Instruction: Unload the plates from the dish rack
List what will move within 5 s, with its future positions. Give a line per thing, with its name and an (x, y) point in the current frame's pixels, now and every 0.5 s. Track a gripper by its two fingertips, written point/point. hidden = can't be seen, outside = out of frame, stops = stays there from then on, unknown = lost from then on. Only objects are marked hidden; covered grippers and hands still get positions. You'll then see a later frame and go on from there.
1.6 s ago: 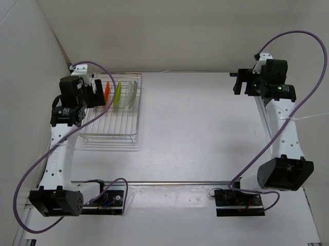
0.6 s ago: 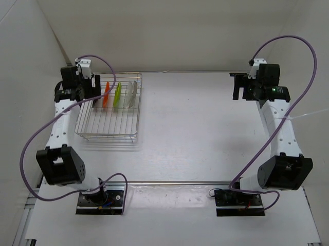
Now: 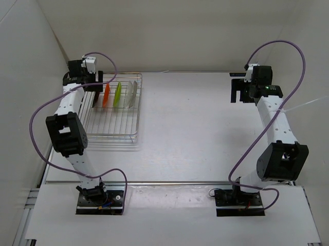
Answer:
black plate: (96, 95) (96, 95) (96, 95) (93, 87) (90, 80) hidden (160, 95) (179, 105) (188, 105) (192, 104) (192, 103)
robot's left gripper: (87, 87)/(102, 88) (92, 89)/(98, 90) (96, 91)/(98, 91) (98, 90)/(99, 90) (95, 72)/(96, 72) (138, 87)/(139, 88) (168, 108)/(168, 109) (181, 122)/(181, 123) (190, 120)/(189, 121) (194, 119)/(193, 119) (192, 118)/(191, 119)
robot's right gripper: (233, 99)/(251, 99) (231, 99)/(249, 99) (232, 99)/(250, 99) (232, 99)/(250, 99) (232, 100)/(250, 99) (224, 94)/(240, 91) (219, 89)/(233, 83) (211, 88)/(220, 83) (201, 96)/(208, 90) (200, 96)/(203, 95) (202, 94)/(202, 94)

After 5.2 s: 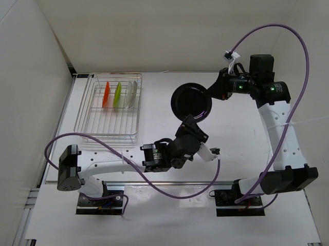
black plate: (191, 103) (198, 96) (204, 95) (208, 96) stops
orange plate: (106, 95) (106, 95) (106, 95) hidden hidden (106, 95) (106, 95) (106, 95) (106, 95) (107, 87) (123, 85)
robot's left gripper: (192, 115)/(190, 118) (194, 106)/(187, 121) (155, 70)/(157, 89) (108, 81)/(123, 91) (112, 93)/(128, 101) (106, 94)/(123, 99) (92, 88)/(108, 89) (99, 88)/(110, 88) (108, 89)/(109, 89) (110, 87)/(111, 87) (126, 72)/(126, 72)
robot's right gripper: (203, 93)/(203, 93) (205, 91)/(205, 91) (217, 91)/(217, 91) (219, 94)/(219, 94) (221, 92)/(221, 92) (218, 94)/(223, 96) (221, 87)/(232, 89) (217, 95)/(228, 96) (215, 95)/(226, 96) stops

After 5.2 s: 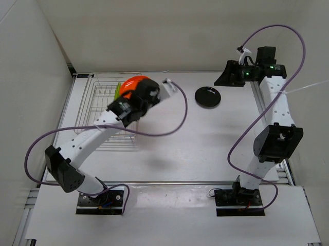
orange plate: (136, 89) (169, 94) (183, 94) (187, 96) (190, 96) (207, 83) (211, 89) (213, 84) (211, 90) (210, 93) (208, 96)
robot's left gripper: (145, 95)/(146, 96) (175, 111)/(175, 111) (188, 110)/(188, 111) (191, 113)/(191, 113) (192, 106)/(190, 116) (180, 108)/(175, 125) (117, 72)/(128, 87) (100, 82)/(117, 88) (109, 86)/(126, 90) (108, 90)/(124, 95) (107, 95)/(123, 98)
robot's right gripper: (214, 84)/(223, 85) (197, 91)/(204, 87) (196, 97)/(203, 92) (199, 92)/(200, 92) (202, 92)/(202, 92) (223, 81)/(223, 81) (223, 87)/(223, 87) (225, 84)/(225, 84) (223, 88)/(223, 88) (222, 93)/(223, 93) (218, 95)/(226, 96)

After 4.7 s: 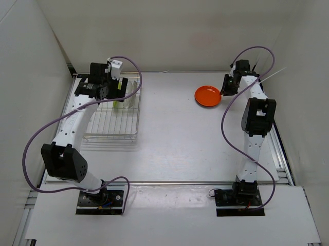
green plate: (117, 95) (117, 95) (117, 95) (117, 95) (117, 95) hidden hidden (172, 97) (189, 101) (193, 98) (202, 93)
robot's left gripper: (107, 92)/(123, 96) (106, 94)/(122, 96) (111, 89)/(122, 90) (112, 90)/(119, 90) (120, 92)/(120, 92) (122, 85)/(122, 85) (147, 84)/(147, 85) (173, 115)/(173, 116) (190, 119)/(190, 119) (191, 112)/(187, 120) (167, 111)/(160, 127)
robot's right gripper: (221, 94)/(224, 95) (219, 90)/(228, 92) (220, 90)/(230, 91) (219, 91)/(228, 92) (219, 92)/(228, 94) (219, 92)/(228, 94) (216, 83)/(225, 84) (205, 89)/(214, 84) (201, 97)/(206, 93) (205, 94)/(205, 94) (219, 83)/(219, 83)

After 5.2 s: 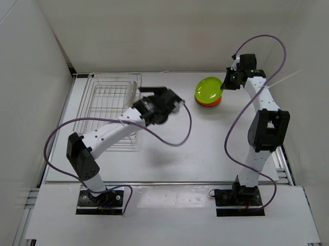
clear textured plate: (128, 95) (128, 95) (128, 95) (128, 95) (128, 95) (128, 95) (128, 95) (128, 95) (128, 95) (126, 88) (129, 80)
robot's left gripper: (141, 89)/(140, 107) (99, 80)/(112, 94) (110, 89)/(126, 99) (111, 92)/(127, 97) (115, 92)/(128, 93) (118, 89)/(129, 89) (122, 91)/(131, 91) (128, 92)/(131, 92) (130, 92)/(130, 92) (129, 86)/(129, 86) (136, 81)/(137, 81)
robot's right gripper: (222, 87)/(222, 87) (223, 86)/(223, 86) (221, 89)/(223, 90) (219, 89)/(226, 91) (218, 92)/(227, 93) (217, 99)/(226, 100) stops

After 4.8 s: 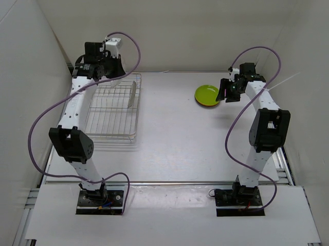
clear textured plate: (118, 74) (148, 91) (170, 95) (189, 99) (189, 97) (192, 102) (198, 112) (204, 122) stops
robot's left gripper: (126, 75)/(126, 75) (151, 106)/(151, 106) (172, 115)/(172, 115) (182, 114)/(181, 114) (184, 108)/(181, 113) (173, 101)/(165, 117) (107, 57)/(122, 72) (106, 81)/(122, 90) (111, 87)/(127, 95) (112, 91)/(128, 98) (114, 94)/(130, 98)
robot's right gripper: (217, 100)/(225, 101) (213, 88)/(224, 88) (200, 92)/(211, 85) (199, 97)/(205, 93) (201, 92)/(201, 92) (205, 93)/(205, 93) (212, 117)/(212, 117) (216, 121)/(216, 121) (215, 120)/(215, 120) (214, 122)/(218, 122) (214, 113)/(224, 112)

